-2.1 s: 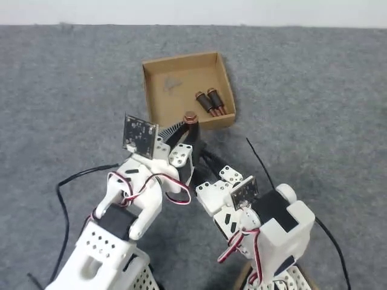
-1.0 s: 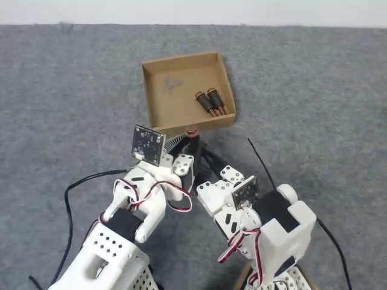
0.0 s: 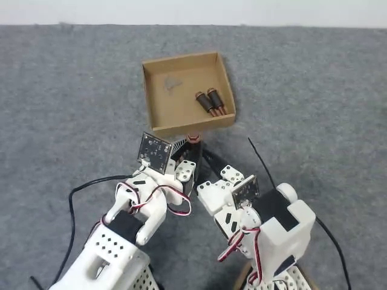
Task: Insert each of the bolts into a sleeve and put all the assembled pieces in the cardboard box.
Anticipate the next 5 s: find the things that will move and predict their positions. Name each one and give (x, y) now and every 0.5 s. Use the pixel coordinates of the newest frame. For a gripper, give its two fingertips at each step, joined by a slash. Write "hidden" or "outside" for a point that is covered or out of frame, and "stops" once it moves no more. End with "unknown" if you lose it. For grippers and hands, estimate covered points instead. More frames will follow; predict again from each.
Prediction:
copper bolt: (193, 144) (194, 149) (195, 151) (197, 151) (199, 150) (200, 150) (200, 150) (203, 146) (208, 140) (212, 130) (209, 100)
black sleeve: hidden hidden (196, 154) (198, 153) (199, 153) (200, 153) (200, 153) (203, 148) (208, 142) (211, 131) (209, 102)
left gripper: (188, 140)/(199, 142) (189, 141)/(202, 143) (185, 138)/(198, 140) (174, 129)/(184, 131) (162, 120)/(170, 122) (117, 105)/(122, 106) (104, 109)/(110, 109) (99, 125)/(105, 125) (97, 144)/(102, 144) (95, 160)/(100, 160) (100, 166)/(105, 166)
right gripper: (190, 155)/(201, 149) (191, 155)/(202, 149) (192, 154)/(203, 148) (193, 154)/(205, 148) (194, 154)/(206, 147) (194, 153)/(206, 147) (194, 153)/(206, 147) (198, 148)/(210, 142) (202, 141)/(215, 136) (205, 130)/(219, 125) (201, 101)/(216, 97)

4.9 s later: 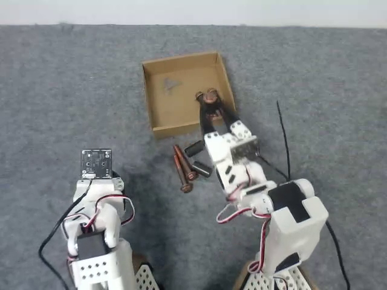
copper bolt: (210, 105) (203, 84) (216, 80) (217, 95) (218, 100) hidden (219, 100) stops
black sleeve: (210, 106) (203, 85) (215, 79) (215, 89) hidden hidden (217, 95) stops
right gripper: (203, 105)/(218, 101) (197, 86)/(211, 82) (209, 82)/(222, 77) (210, 95)/(223, 91) (211, 103)/(224, 98) (209, 113)/(223, 108) (205, 148)/(218, 141) (202, 162)/(214, 153) (199, 169)/(211, 159) (197, 173)/(209, 162) (197, 175)/(207, 164)

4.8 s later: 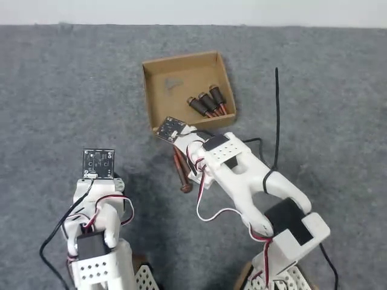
left gripper: (101, 166)/(106, 166) (101, 166)/(106, 166) (101, 166)/(106, 166) (101, 166)/(106, 166) (101, 166)/(106, 166) (106, 167)/(111, 167) (105, 162)/(110, 162) (105, 154)/(110, 154) (129, 158)/(135, 158) (157, 166)/(166, 167) (167, 172)/(178, 174)
right gripper: (197, 175)/(207, 163) (198, 174)/(206, 164) (203, 172)/(210, 164) (222, 176)/(231, 169) (249, 187)/(259, 182) (265, 196)/(275, 192) stops

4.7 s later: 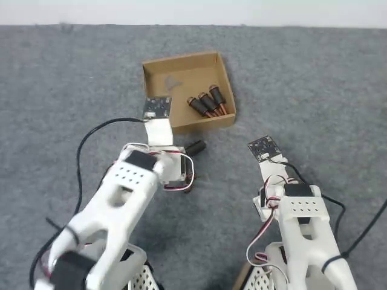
copper bolt: (182, 174) (177, 178) (173, 181) (169, 184) hidden hidden hidden (166, 166) (168, 161) stops
left gripper: (167, 170)/(179, 171) (167, 172)/(178, 175) (167, 174)/(177, 180) (166, 178)/(176, 185) (165, 186)/(175, 193) (164, 195)/(174, 201) (158, 177)/(169, 182) (152, 162)/(166, 163) (152, 155)/(167, 153) (155, 160)/(169, 156) (157, 161)/(170, 156)

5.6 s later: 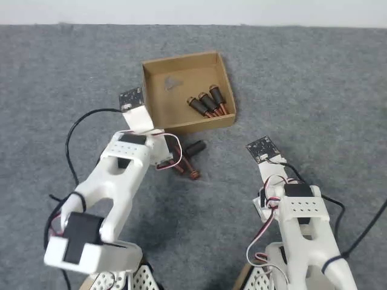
black sleeve: hidden hidden hidden hidden hidden hidden hidden (236, 90) (236, 102) (236, 122) (230, 132)
copper bolt: (168, 162) (162, 164) (155, 166) (150, 169) (149, 171) (148, 170) (146, 170) (145, 170) (145, 170) (145, 170) (152, 145)
left gripper: (160, 162)/(171, 156) (155, 160)/(165, 156) (150, 158)/(160, 156) (147, 158)/(157, 159) (145, 159)/(155, 161) (145, 159)/(154, 161) (143, 159)/(153, 160) (142, 159)/(151, 160) (141, 159)/(151, 159) (141, 159)/(151, 159) (148, 136)/(158, 136)
right gripper: (266, 198)/(276, 193) (266, 198)/(276, 193) (266, 198)/(276, 193) (266, 195)/(275, 190) (259, 175)/(269, 171) (248, 144)/(259, 139) (240, 122)/(252, 119) (233, 101)/(246, 98) (230, 104)/(243, 101) (229, 123)/(243, 120) (223, 134)/(236, 130)

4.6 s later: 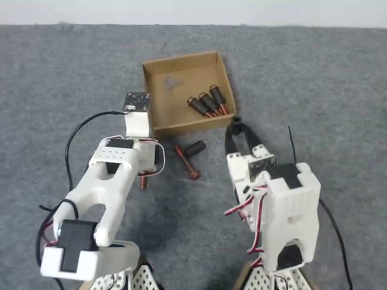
black sleeve: (236, 126) (229, 134) (221, 142) (215, 149) (215, 148) (215, 148) (215, 148) hidden hidden hidden hidden
copper bolt: (145, 170) (154, 139) (164, 108) (175, 84) (192, 91) (205, 110) (210, 116) (210, 118) (210, 121) (210, 121) (209, 133)
left gripper: (141, 159)/(151, 159) (150, 130)/(160, 130) (159, 101)/(169, 101) (170, 79)/(180, 78) (186, 86)/(197, 87) (200, 104)/(211, 107) (205, 109)/(216, 113) (205, 111)/(217, 114) (205, 114)/(216, 117) (205, 114)/(216, 118) (204, 127)/(215, 130)
right gripper: (229, 127)/(242, 124) (222, 136)/(235, 132) (215, 145)/(227, 140) (209, 152)/(221, 147) stops

